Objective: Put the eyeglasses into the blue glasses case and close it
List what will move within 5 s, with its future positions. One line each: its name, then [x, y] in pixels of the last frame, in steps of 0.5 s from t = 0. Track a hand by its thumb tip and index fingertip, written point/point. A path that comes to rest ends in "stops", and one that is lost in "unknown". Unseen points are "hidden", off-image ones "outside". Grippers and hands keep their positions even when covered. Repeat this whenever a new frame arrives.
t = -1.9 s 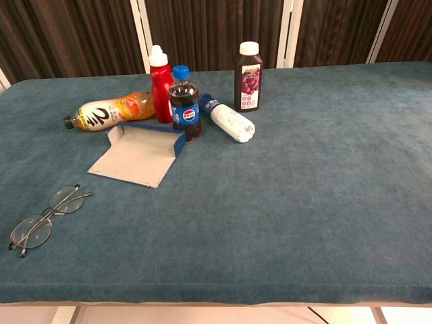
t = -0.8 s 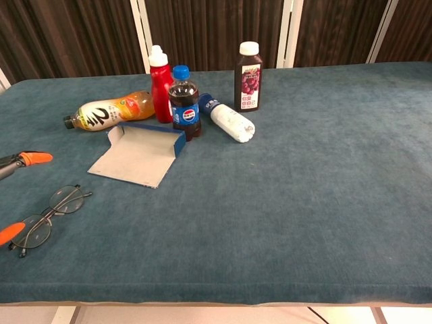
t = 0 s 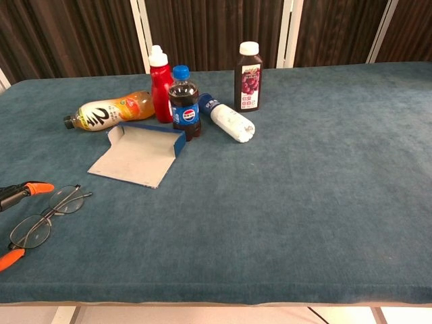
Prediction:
wire-frame eyeglasses: [49, 217] [50, 212] [51, 210] [51, 210] [51, 210] [44, 215] [41, 217] [41, 217] [50, 188] [104, 148] [132, 142]
robot hand with orange fingertips: [24, 251]/[53, 188] [13, 231]/[37, 172] [22, 204]/[41, 149] [41, 206]/[59, 166] [53, 221]/[71, 188] [47, 225]/[62, 200] [41, 219]/[48, 207] [42, 211]/[45, 209] [50, 184]/[53, 182] [104, 144]/[106, 142] [130, 138]/[132, 136]

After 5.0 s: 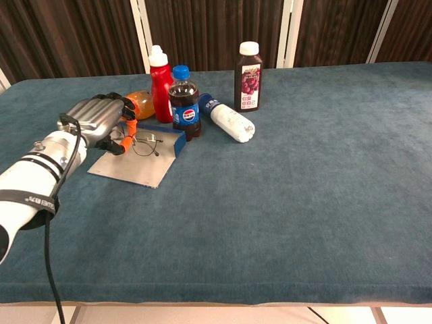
wire-frame eyeglasses: [132, 142] [136, 141] [138, 141] [140, 144] [140, 144] [140, 144] [140, 144] [140, 144] [140, 144] [141, 143] [144, 141]
robot hand with orange fingertips: [130, 138]/[132, 136] [136, 137]/[137, 135] [139, 138]/[140, 135] [139, 139]/[140, 134] [130, 136]/[136, 119] [103, 170]/[114, 150] [111, 183]/[121, 157] [116, 181]/[125, 158] [119, 180]/[126, 160] [120, 179]/[125, 160] [120, 171]/[125, 155]

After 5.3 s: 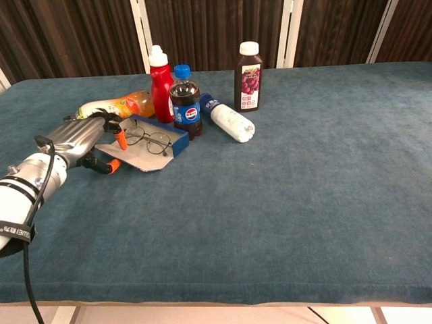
wire-frame eyeglasses: [146, 139] [143, 142] [130, 151] [119, 158] [123, 159] hidden hidden hidden hidden hidden hidden
blue glasses case: [142, 142] [140, 144] [126, 151] [113, 156] [117, 157] [120, 156] [121, 153] [121, 151] [121, 151] [121, 152] [121, 155]
robot hand with orange fingertips: [119, 161]/[125, 148] [117, 157]/[121, 152] [103, 152]/[106, 149] [93, 147]/[97, 143] [106, 145]/[109, 140] [113, 143]/[116, 138] [117, 140]/[120, 135] [118, 137]/[122, 133] [118, 136]/[122, 133] [120, 138]/[125, 119] [123, 140]/[129, 95]

